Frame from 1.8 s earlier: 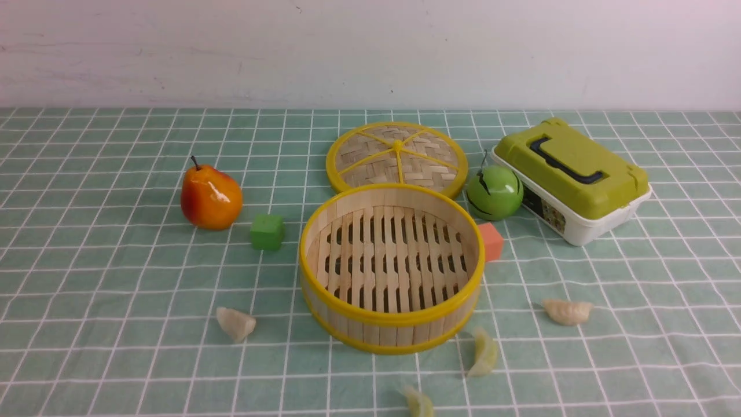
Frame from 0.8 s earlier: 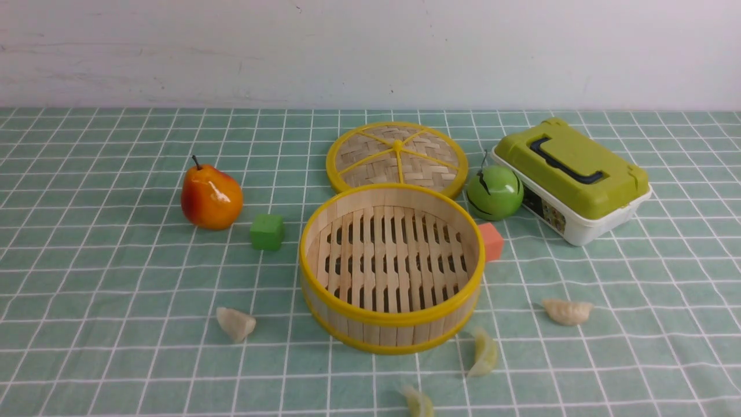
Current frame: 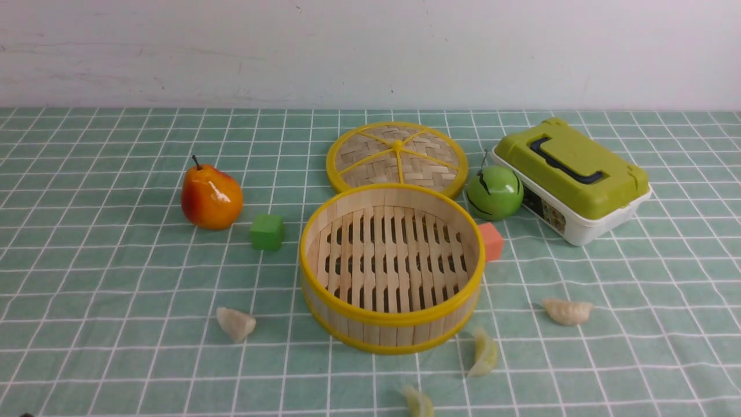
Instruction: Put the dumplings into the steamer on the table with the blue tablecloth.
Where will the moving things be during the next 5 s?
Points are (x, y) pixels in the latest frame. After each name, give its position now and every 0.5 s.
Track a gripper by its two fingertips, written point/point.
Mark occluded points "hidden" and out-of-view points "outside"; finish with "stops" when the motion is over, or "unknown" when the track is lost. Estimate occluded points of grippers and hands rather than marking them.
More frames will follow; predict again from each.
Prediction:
white dumpling: (235, 323) (235, 323) (235, 323) (235, 323) (235, 323) (246, 278) (289, 237) (429, 218) (445, 234) (456, 244) (459, 246)
robot's left gripper: outside (54, 415)/(35, 391) (63, 362)/(63, 362) (127, 332)/(145, 331) (200, 333)/(260, 309) (233, 334)/(254, 324) (299, 216)/(318, 213) (432, 222)/(448, 222) (397, 227)/(443, 232) (353, 212)/(409, 223) (377, 379)/(426, 387)
robot's right gripper: outside outside outside (621, 392)/(622, 392) (624, 391)/(625, 390) (626, 390)/(627, 389) (624, 387)/(626, 385) (711, 399)/(714, 396) outside outside outside

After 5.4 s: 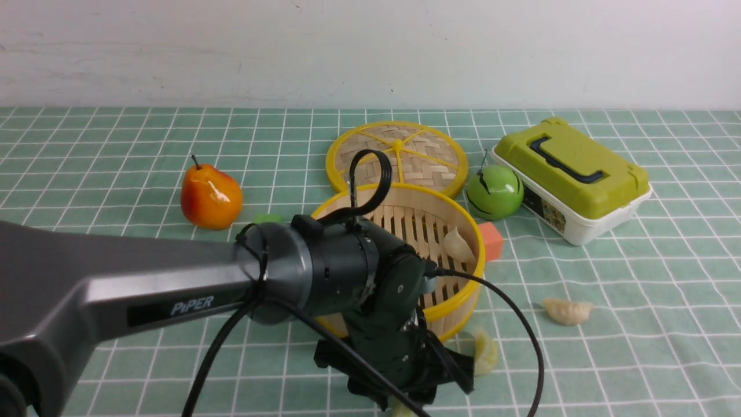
pale green dumpling: (406, 405) (371, 298) (356, 240) (367, 248) stops
pale green dumpling: (483, 353) (483, 353) (483, 353) (483, 353) (484, 348) (486, 334) (488, 321) (476, 304) (442, 282) (409, 260) (406, 258)
robot's left gripper: (393, 403)/(426, 408) (394, 339)/(414, 343) (370, 218)/(386, 218) (350, 225)/(391, 227) (259, 165)/(272, 167) (152, 330)/(152, 330) (139, 353)/(139, 353) (141, 357)/(142, 357) (141, 356)/(142, 356) (140, 359)/(140, 359) (153, 368)/(154, 368)
robot's right gripper: outside (731, 402)/(738, 396) (694, 381)/(701, 377) (650, 371)/(657, 367) (521, 305)/(530, 301) (465, 334)/(516, 323) (468, 360)/(491, 355) (437, 215)/(457, 211) (396, 261)/(415, 256) (437, 209)/(486, 188) (556, 312)/(591, 293)

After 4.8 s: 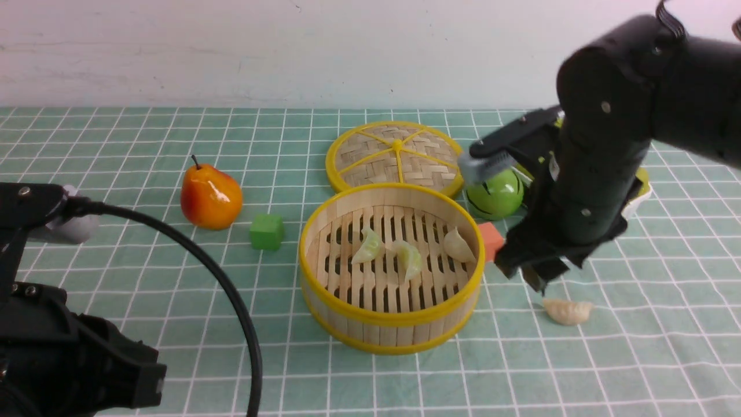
white dumpling: (567, 312) (567, 312) (567, 311) (551, 303) (482, 270) (413, 237) (397, 230) stops
robot's left gripper: (146, 363)/(146, 364) (157, 371)/(158, 371) (154, 378)/(154, 378) (150, 385)/(150, 386) (164, 359)/(165, 359) (132, 398)/(133, 398) outside outside stops
robot's right gripper: (530, 278)/(566, 255) (563, 289)/(597, 277) (561, 327)/(578, 299) (563, 321)/(570, 308) (490, 236)/(502, 224) (393, 240)/(405, 231) (392, 233)/(406, 227) (377, 201)/(417, 187) (431, 134)/(431, 134) (564, 100)/(564, 100) (611, 176)/(611, 176)

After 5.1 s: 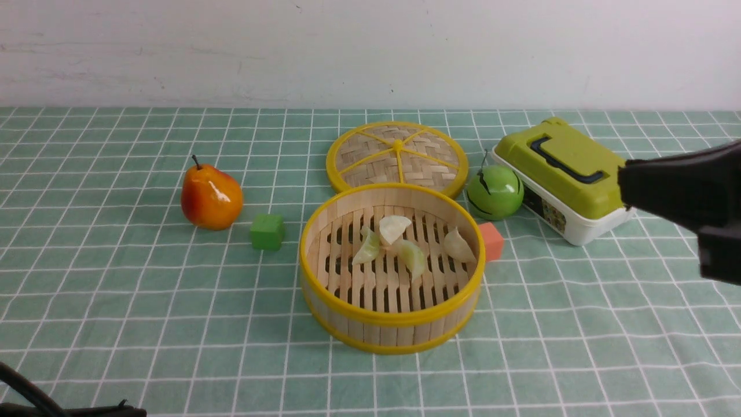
robot's left gripper: outside outside outside outside outside (2, 353)/(2, 353) outside outside stops
robot's right gripper: (625, 179)/(625, 179) outside outside outside stops

